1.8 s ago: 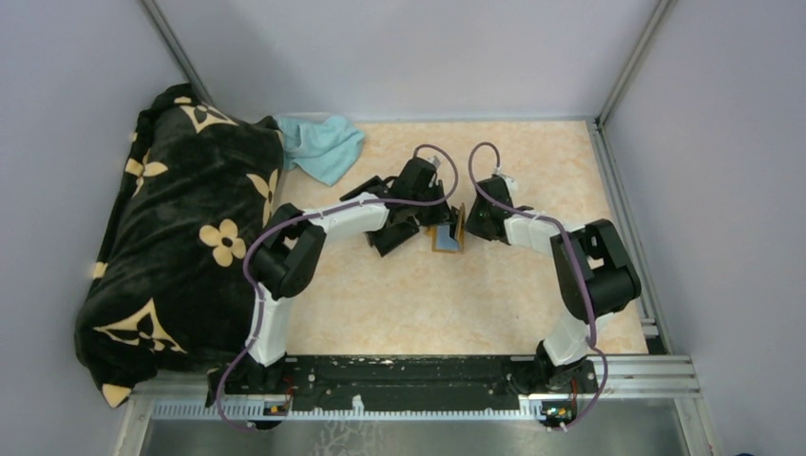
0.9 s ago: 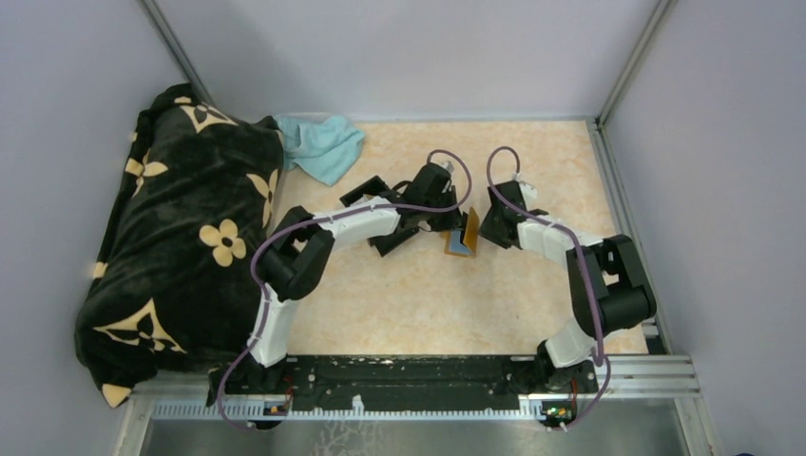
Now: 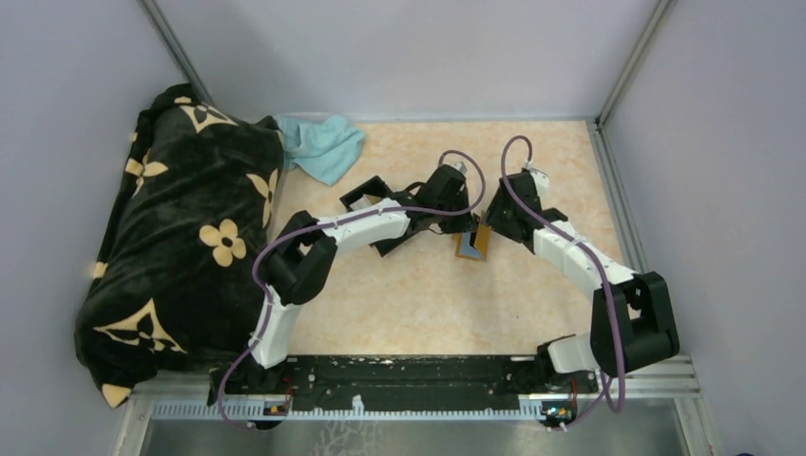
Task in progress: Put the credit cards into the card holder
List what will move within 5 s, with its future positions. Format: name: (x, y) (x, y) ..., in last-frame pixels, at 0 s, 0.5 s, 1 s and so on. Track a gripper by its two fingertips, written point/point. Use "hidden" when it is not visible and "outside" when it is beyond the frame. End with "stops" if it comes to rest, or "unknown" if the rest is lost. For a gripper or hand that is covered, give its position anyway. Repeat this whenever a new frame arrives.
orange card holder: (474, 241) (475, 242) (476, 243) (488, 247) (499, 251) stops
robot's left gripper: (477, 229)/(477, 229) (480, 231)/(480, 231) (482, 232)/(482, 232) (481, 232)/(481, 232) (485, 235)/(485, 235) (489, 236)/(489, 236) (485, 244)/(485, 244) stops
robot's right gripper: (487, 219)/(504, 227) (485, 219)/(503, 227) (485, 219)/(503, 227) (488, 225)/(505, 233) (495, 233)/(511, 239) (499, 234)/(514, 239) (505, 221)/(520, 227) (525, 233)/(532, 238) (528, 245)/(532, 248) stops

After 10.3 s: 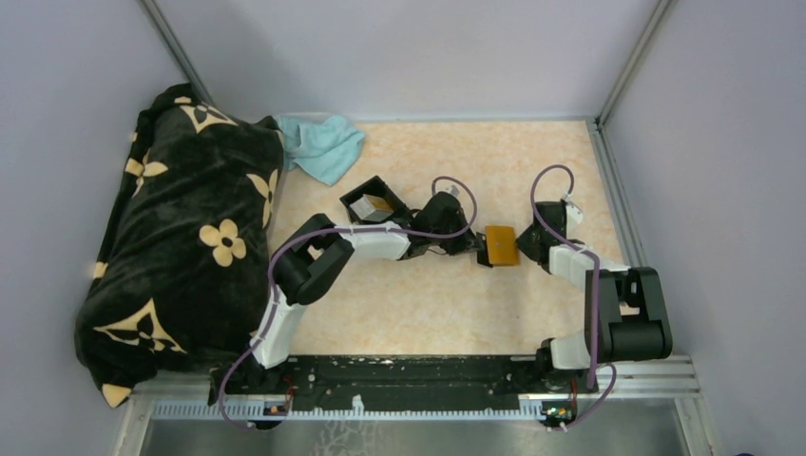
orange card holder: (501, 246) (501, 246) (501, 246) (497, 246) (481, 247) (465, 249) (438, 255) stops
black credit card: (484, 249) (482, 251) (481, 252) (482, 250) (466, 252) (448, 254) (422, 262) (419, 261) stops
robot's left gripper: (483, 247)/(483, 247) (481, 247)/(481, 247) (479, 248)/(479, 248) (484, 247)/(484, 247) (477, 247)/(477, 247) (444, 250)/(444, 250) (419, 259)/(419, 259) (417, 258)/(417, 258) stops
robot's right gripper: (519, 243)/(522, 245) (519, 243)/(522, 245) (519, 243)/(521, 245) (518, 242)/(520, 244) (514, 242)/(516, 244) (479, 245)/(482, 247) (457, 254)/(460, 256) stops

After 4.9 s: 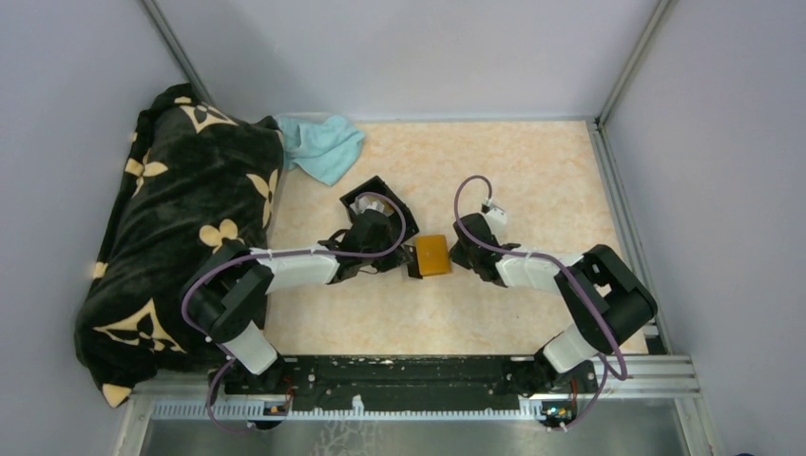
black credit card: (414, 261) (417, 261) (422, 262) (427, 259) (432, 255) (428, 256) (423, 258) (416, 258) (409, 258) stops
robot's left gripper: (411, 258)/(411, 258) (413, 260)/(413, 260) (419, 261)/(419, 261) (422, 260)/(422, 260) (432, 251)/(432, 251) (431, 253)/(431, 253) (422, 254)/(422, 254) (410, 252)/(410, 252) stops

